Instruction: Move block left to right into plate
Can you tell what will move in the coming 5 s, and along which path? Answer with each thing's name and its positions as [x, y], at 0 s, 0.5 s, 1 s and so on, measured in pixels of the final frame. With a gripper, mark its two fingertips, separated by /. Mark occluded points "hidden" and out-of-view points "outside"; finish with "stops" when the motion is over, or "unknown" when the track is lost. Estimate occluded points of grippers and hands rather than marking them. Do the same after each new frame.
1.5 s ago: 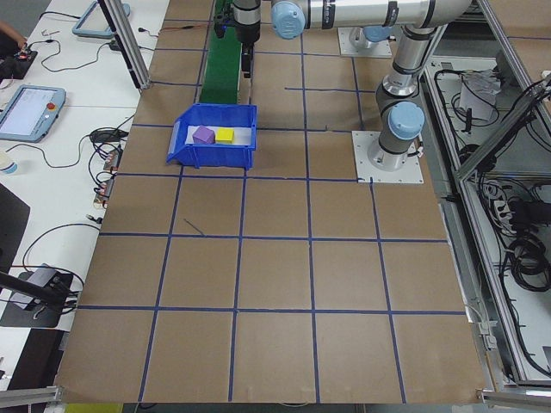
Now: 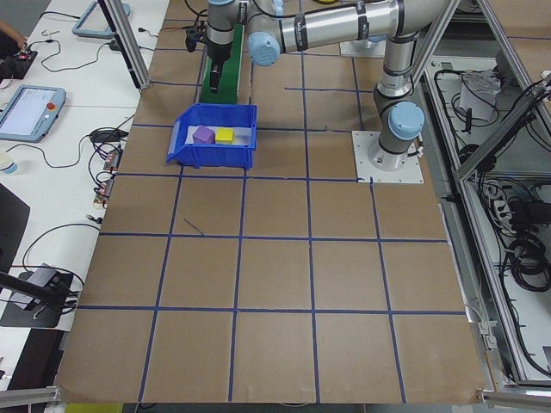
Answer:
yellow block: [225, 137] [225, 137] [225, 137] [225, 137] [225, 137] [225, 137] [224, 137] [224, 136] [219, 109] [215, 81] [214, 77]
robot's left gripper: [214, 92]/[218, 74] [204, 111]/[210, 94] [208, 123]/[214, 106] [214, 129]/[220, 112] [217, 134]/[222, 118] [220, 140]/[225, 123] [225, 141]/[228, 129] [220, 135]/[223, 124] [217, 92]/[221, 80] [218, 76]/[221, 64] [213, 77]/[216, 66]

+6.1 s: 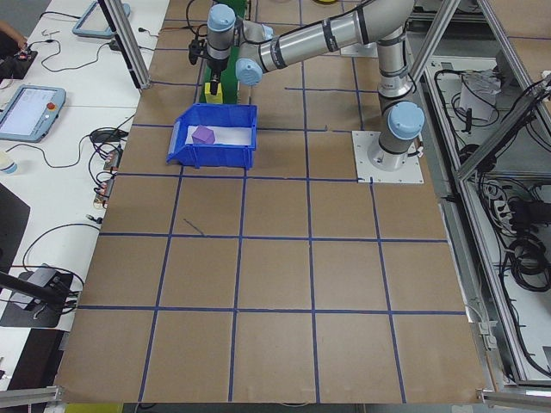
yellow block: [214, 93] [214, 88] [215, 83] [216, 78] [216, 72] [217, 67] [218, 62] [219, 57] [220, 53] [220, 48] [221, 44]
purple block: [203, 136] [203, 136] [203, 136] [203, 136] [203, 136] [203, 136] [203, 136] [203, 136] [204, 136] [204, 136] [201, 121]
robot's left gripper: [213, 93]/[216, 75] [210, 83]/[214, 64] [204, 80]/[208, 62] [196, 99]/[203, 82] [188, 117]/[201, 101] [191, 129]/[205, 115] [194, 133]/[210, 119] [199, 137]/[213, 123] [197, 138]/[212, 124] [197, 138]/[211, 125] [201, 139]/[210, 130]
robot's right gripper: outside outside outside outside outside outside [231, 0]/outside [228, 3]/outside stops

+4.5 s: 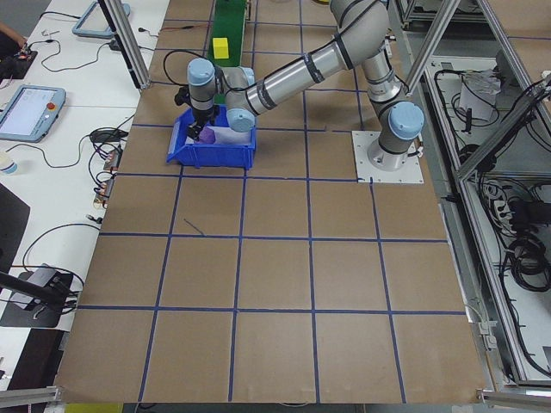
yellow block: [220, 48] [221, 44] [222, 40] [222, 37] hidden hidden hidden hidden hidden [226, 12] hidden
purple block: [204, 136] [201, 120] [197, 105] [199, 87] [209, 68] [217, 67] [217, 72] [215, 79] [213, 86] [213, 82] [214, 77]
robot's left gripper: [197, 138]/[211, 125] [201, 138]/[209, 130] [190, 117]/[198, 109] [197, 86]/[203, 77] [209, 69]/[214, 59] [217, 69]/[223, 60] [214, 81]/[220, 72] [209, 87]/[219, 72] [208, 81]/[218, 66] [220, 64]/[230, 48] [232, 59]/[241, 43]

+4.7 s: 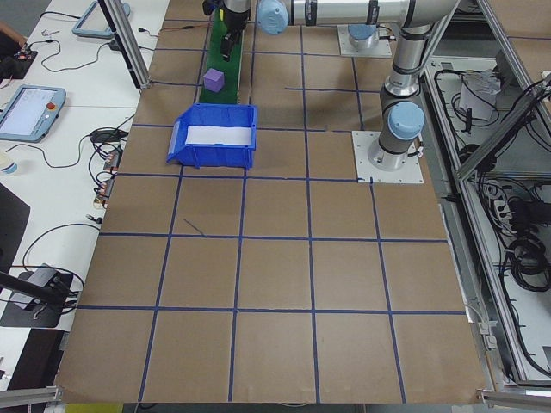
purple block: [214, 80] [214, 75] [215, 70] [216, 65] [217, 60] [218, 56] [218, 51] [219, 47] [219, 42] [220, 37] [221, 33]
robot's right gripper: [229, 7]/[230, 1] [228, 8]/[230, 2] [227, 6]/[228, 4] outside outside outside outside outside outside outside outside

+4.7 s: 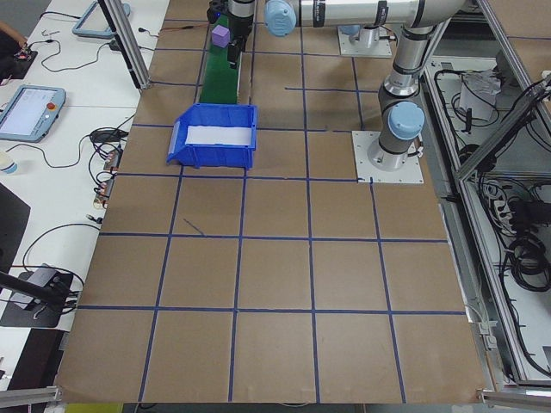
purple block: [220, 36] [221, 32] [222, 28] [223, 24] [223, 21] [224, 17] hidden hidden hidden hidden hidden
robot's right gripper: outside outside outside [217, 5]/[227, 3] [217, 12]/[226, 10] [221, 18]/[225, 16] [225, 11]/[228, 7] outside outside outside outside

